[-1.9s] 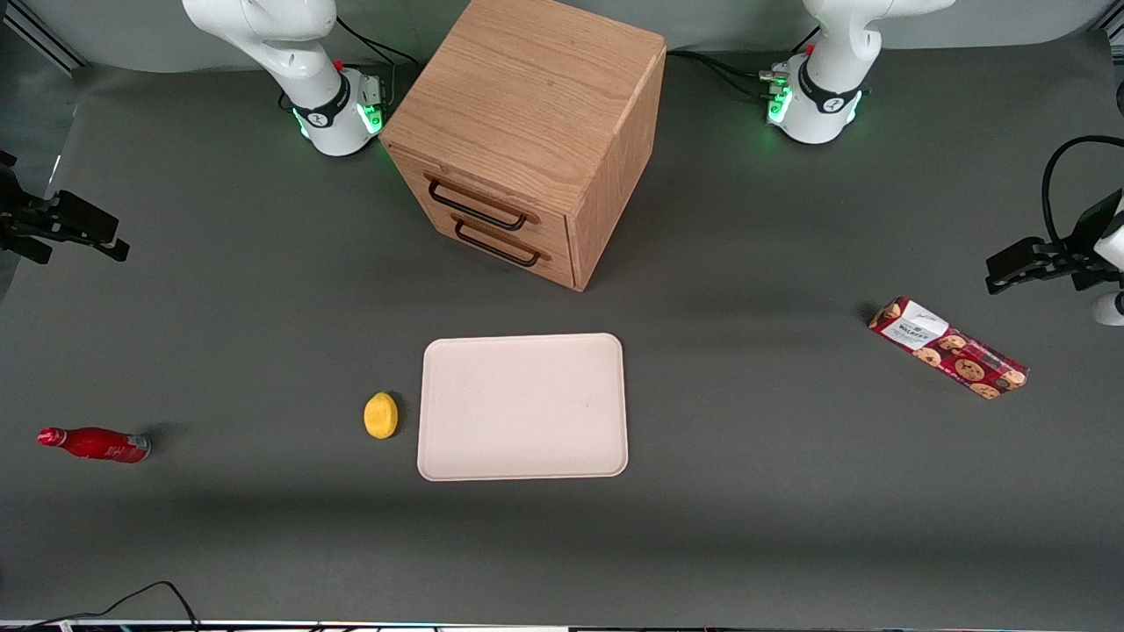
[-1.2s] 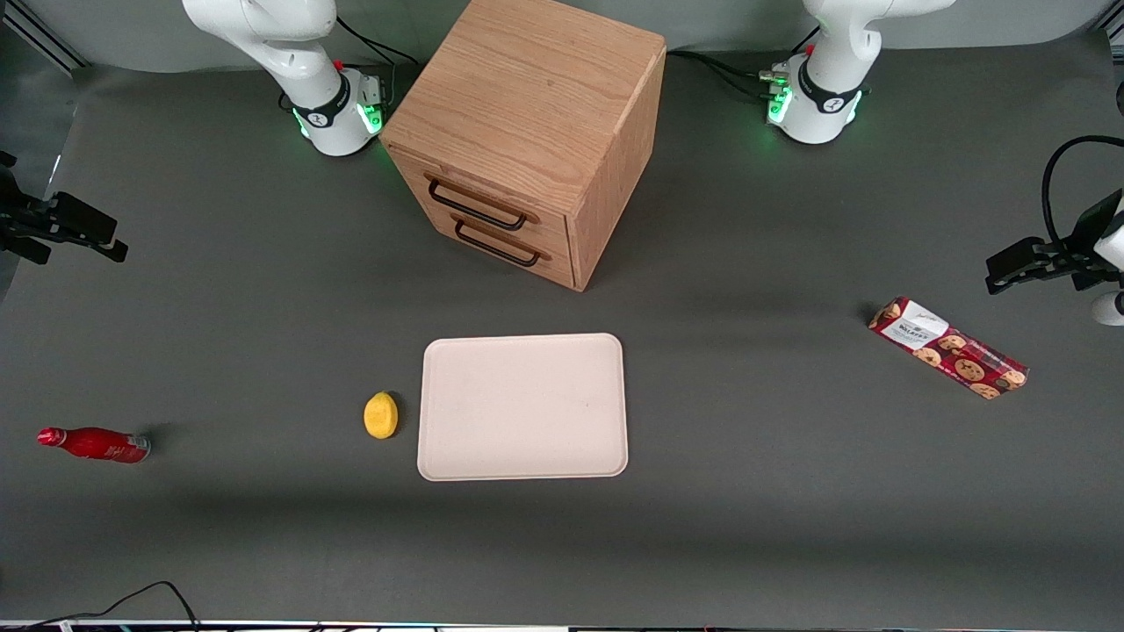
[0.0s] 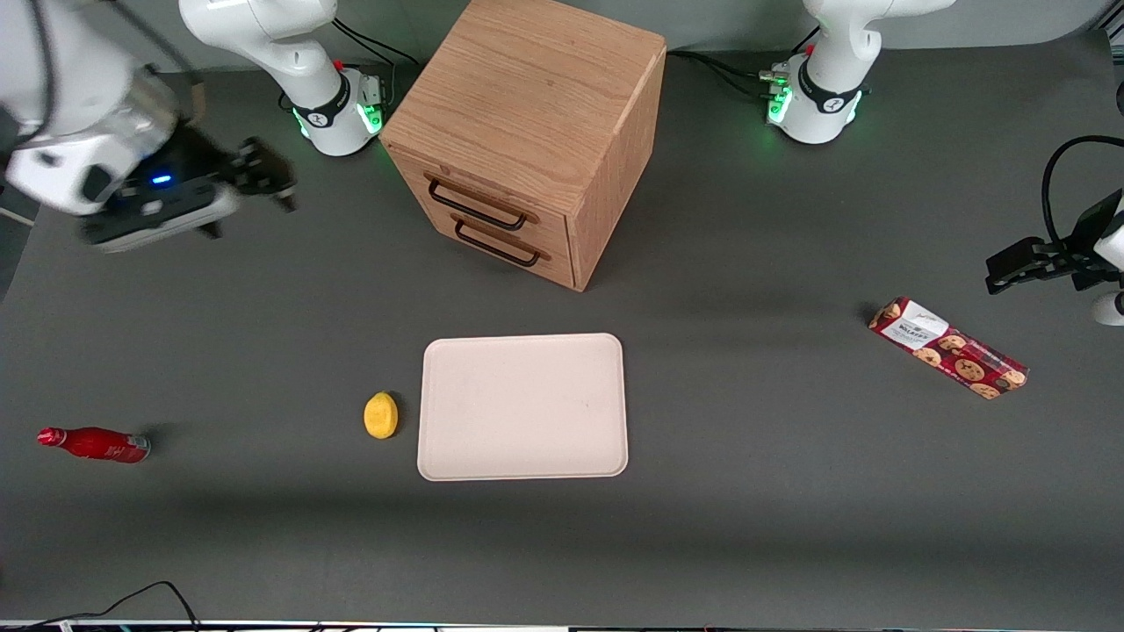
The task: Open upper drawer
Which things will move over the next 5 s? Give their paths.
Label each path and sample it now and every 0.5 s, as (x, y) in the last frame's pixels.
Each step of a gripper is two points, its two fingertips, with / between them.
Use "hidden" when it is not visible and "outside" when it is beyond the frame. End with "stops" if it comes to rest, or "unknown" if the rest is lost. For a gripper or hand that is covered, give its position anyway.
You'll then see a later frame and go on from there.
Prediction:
wooden upper drawer with black handle: (523, 135) (523, 135) (523, 135) (523, 135) (523, 135) (523, 135) (523, 135) (523, 135) (523, 136) (517, 145) (512, 155)
gripper: (213, 233)/(282, 210) (350, 200)/(409, 162) (408, 211)/(461, 170) (433, 226)/(473, 180) (429, 244)/(462, 198) (445, 245)/(476, 201) (449, 244)/(477, 200) (449, 249)/(477, 206) (452, 255)/(479, 212) (447, 263)/(474, 221) (440, 275)/(468, 233)

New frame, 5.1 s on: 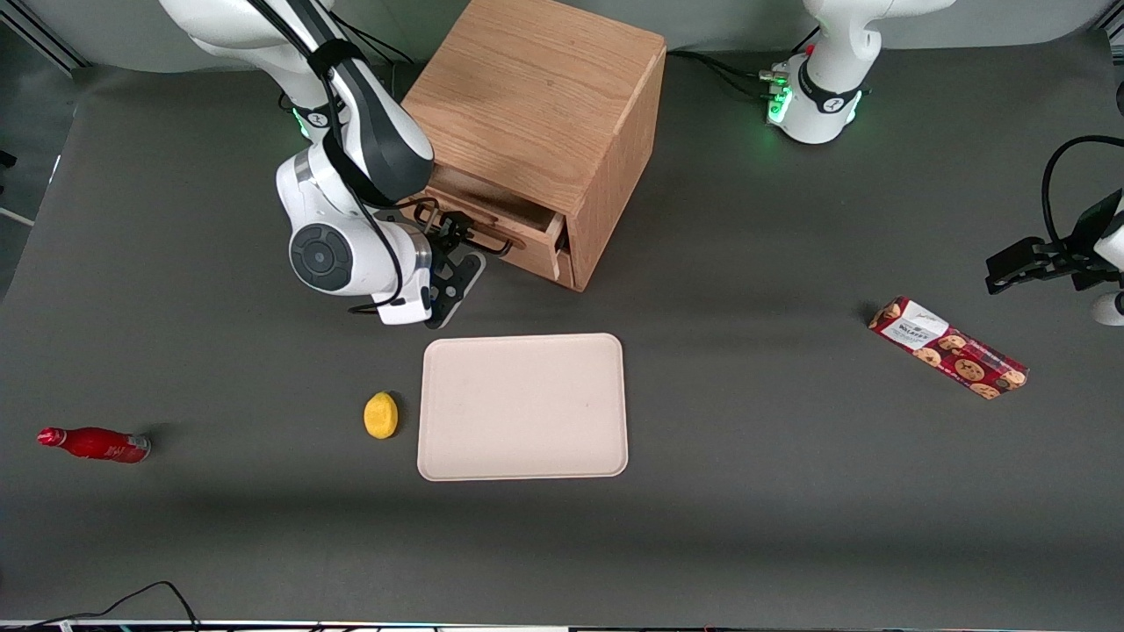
wooden upper drawer with black handle: (511, 156) (503, 170) (495, 183) (487, 197) (479, 210) (470, 226) (463, 237) (455, 250) (450, 259) stops
gripper: (440, 278)/(468, 235) (437, 294)/(465, 251) (429, 309)/(458, 266) (421, 328)/(448, 285) (412, 339)/(440, 296) (400, 356)/(428, 313) (396, 372)/(424, 328) (388, 385)/(414, 341) (379, 393)/(405, 349) (375, 399)/(401, 355) (376, 402)/(402, 357)

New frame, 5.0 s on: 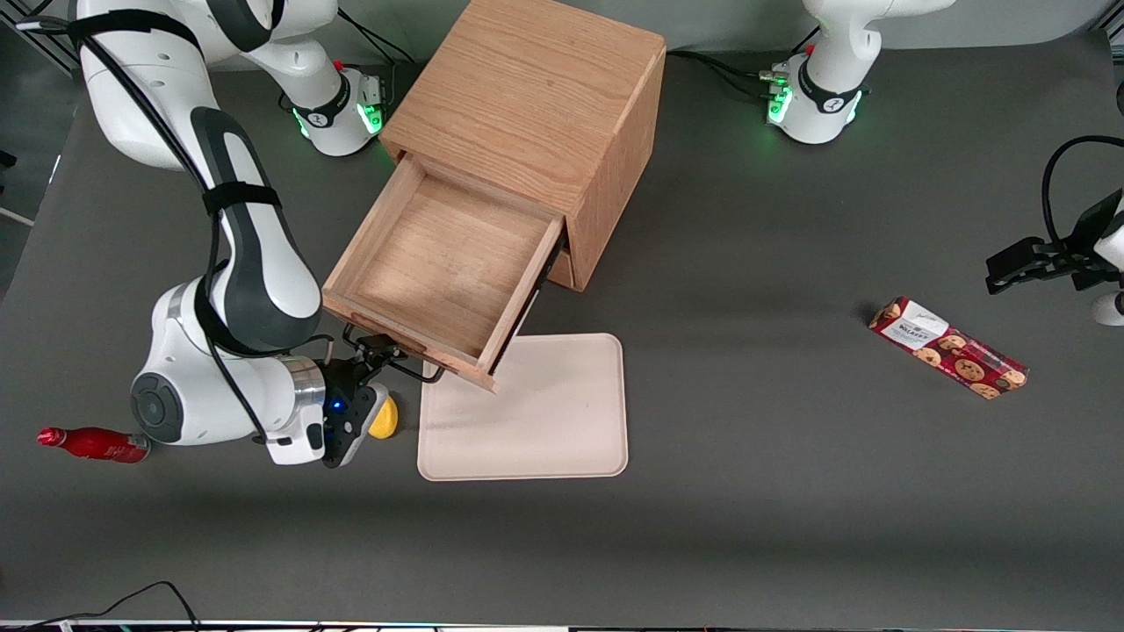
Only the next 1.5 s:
gripper: (376, 402)/(402, 357) (359, 398)/(386, 347) (292, 338)/(338, 294) (185, 275)/(251, 258)

